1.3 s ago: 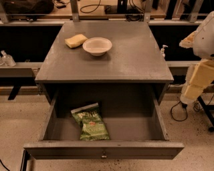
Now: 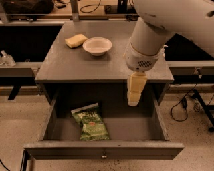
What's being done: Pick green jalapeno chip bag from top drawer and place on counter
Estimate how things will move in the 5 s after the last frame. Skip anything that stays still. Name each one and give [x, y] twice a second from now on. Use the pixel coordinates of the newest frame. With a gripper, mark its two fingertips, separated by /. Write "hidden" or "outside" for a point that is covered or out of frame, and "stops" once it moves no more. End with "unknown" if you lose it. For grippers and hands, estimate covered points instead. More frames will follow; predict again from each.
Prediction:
robot gripper: [125, 56]/[133, 105] [111, 66]/[132, 108] [98, 76]/[130, 110] [94, 79]/[128, 109] [84, 86]/[124, 108] [76, 94]/[119, 109] [72, 100]/[114, 113] [69, 107]/[109, 116] [67, 112]/[105, 120] [73, 117]/[97, 122] [80, 119]/[84, 120]

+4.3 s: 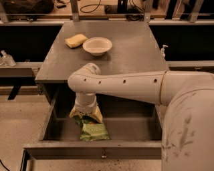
green jalapeno chip bag: [91, 123] [89, 124] [90, 120] [94, 115] [105, 102] [119, 85] [134, 69] [136, 53] [137, 46] [136, 46] [135, 52]
robot gripper: [70, 116]/[101, 123] [77, 118]/[88, 120] [84, 114]/[89, 115] [92, 106]/[96, 108] [104, 91]/[108, 93] [118, 73]/[123, 76] [132, 55]/[137, 58] [133, 39]/[138, 41] [135, 30]/[139, 33] [131, 22]/[143, 32] [119, 8]/[154, 37]

